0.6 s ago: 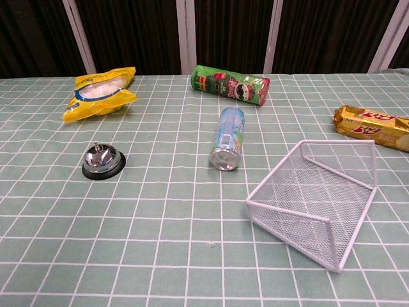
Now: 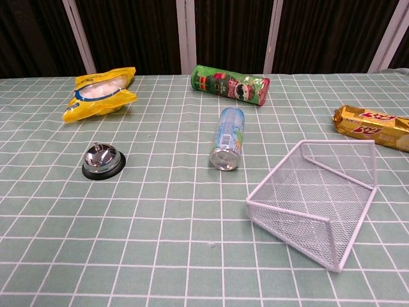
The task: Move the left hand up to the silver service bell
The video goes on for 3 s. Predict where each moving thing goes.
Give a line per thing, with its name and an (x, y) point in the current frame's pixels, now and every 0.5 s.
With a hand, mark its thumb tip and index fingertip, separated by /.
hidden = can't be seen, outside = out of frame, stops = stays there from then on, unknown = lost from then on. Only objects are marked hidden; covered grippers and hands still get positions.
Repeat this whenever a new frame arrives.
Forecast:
left robot hand: outside outside (0, 131)/(20, 82) (67, 155)/(105, 116) (78, 171)/(113, 136) (87, 170)/(121, 134) (94, 152)/(126, 115)

